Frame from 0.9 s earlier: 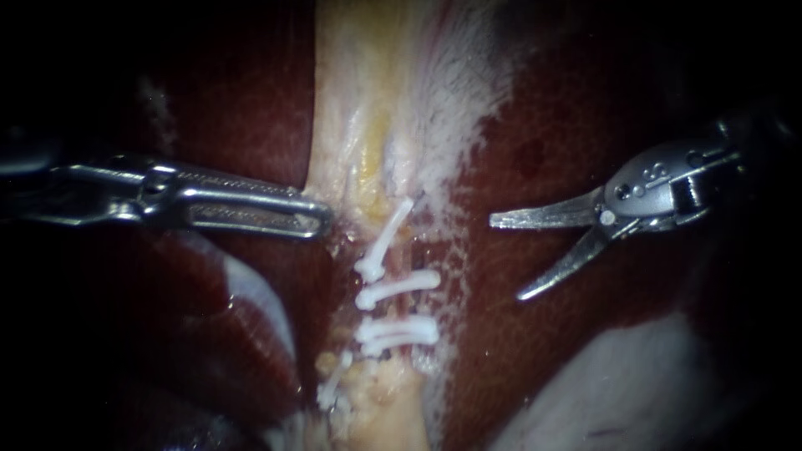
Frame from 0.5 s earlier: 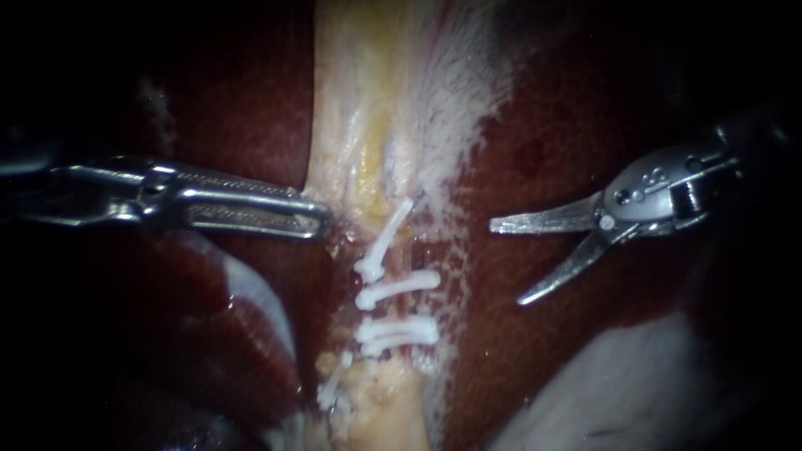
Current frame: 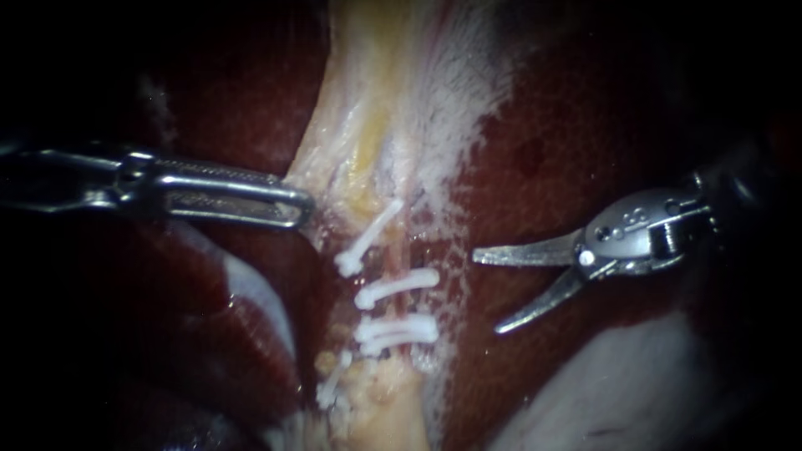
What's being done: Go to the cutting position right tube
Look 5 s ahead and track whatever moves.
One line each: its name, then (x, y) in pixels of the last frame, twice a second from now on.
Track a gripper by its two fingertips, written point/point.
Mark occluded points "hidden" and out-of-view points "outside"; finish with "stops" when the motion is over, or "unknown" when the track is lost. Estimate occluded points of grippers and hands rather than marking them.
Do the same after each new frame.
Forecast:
pale yellow gallbladder tissue: (363, 123) (355, 124) stops
white surgical clip: (368, 239) (345, 234) (327, 233) (327, 233) (327, 233) (328, 233) stops
left gripper: (313, 203)/(309, 218) (292, 182)/(287, 197) (273, 173)/(268, 190) (273, 173)/(268, 190) (273, 173)/(268, 190) (274, 173)/(269, 190) (277, 173)/(272, 190) stops
right gripper: (474, 256)/(495, 332) (455, 273)/(476, 343) (444, 274)/(464, 341) (423, 278)/(439, 343) (406, 278)/(415, 340) (400, 283)/(402, 343) (392, 288)/(385, 346) (387, 289)/(379, 342) (382, 290)/(373, 338) (376, 291)/(367, 336) (371, 292)/(359, 335)

